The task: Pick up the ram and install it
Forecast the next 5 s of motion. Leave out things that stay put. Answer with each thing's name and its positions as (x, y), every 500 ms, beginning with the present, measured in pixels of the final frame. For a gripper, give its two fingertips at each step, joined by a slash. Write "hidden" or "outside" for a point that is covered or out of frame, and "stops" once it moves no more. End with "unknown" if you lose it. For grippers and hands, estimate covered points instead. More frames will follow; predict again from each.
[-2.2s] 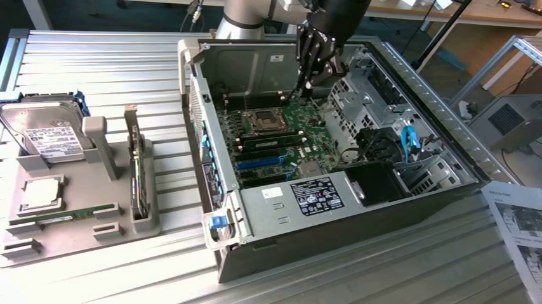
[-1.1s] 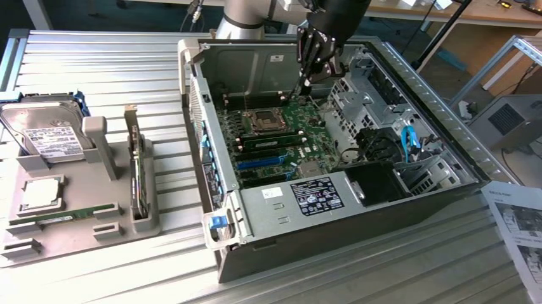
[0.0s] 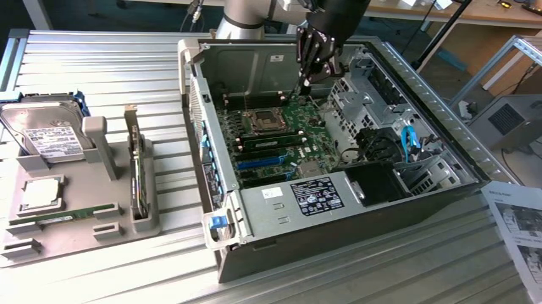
gripper: (302, 92)/(302, 92) (296, 92)/(296, 93) (296, 92)/(296, 93) (295, 93)/(295, 93) (294, 93)/(294, 93) (294, 93)/(294, 93) (297, 92)/(297, 93) (303, 92)/(303, 92) (309, 91)/(309, 92) (314, 91)/(314, 91) (316, 91)/(316, 91)

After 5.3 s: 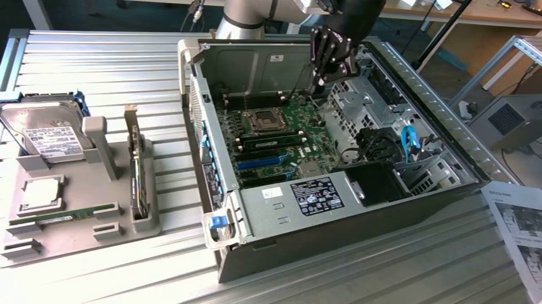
gripper: (316, 91)/(316, 91) (315, 93)/(315, 93) (314, 96)/(314, 96) (313, 98)/(313, 99) (311, 101)/(312, 101) (310, 104)/(310, 104) (309, 106)/(309, 106) (308, 109)/(308, 109) (307, 111)/(307, 112) (306, 116)/(306, 116) (305, 118)/(305, 118)

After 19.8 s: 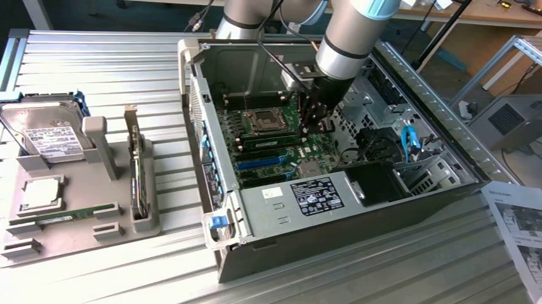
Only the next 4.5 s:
gripper: (303, 135)/(303, 135) (303, 135)/(303, 135) (303, 135)/(303, 135) (303, 135)/(303, 136) (303, 136)/(303, 136) (305, 131)/(305, 131) (307, 126)/(307, 126) stops

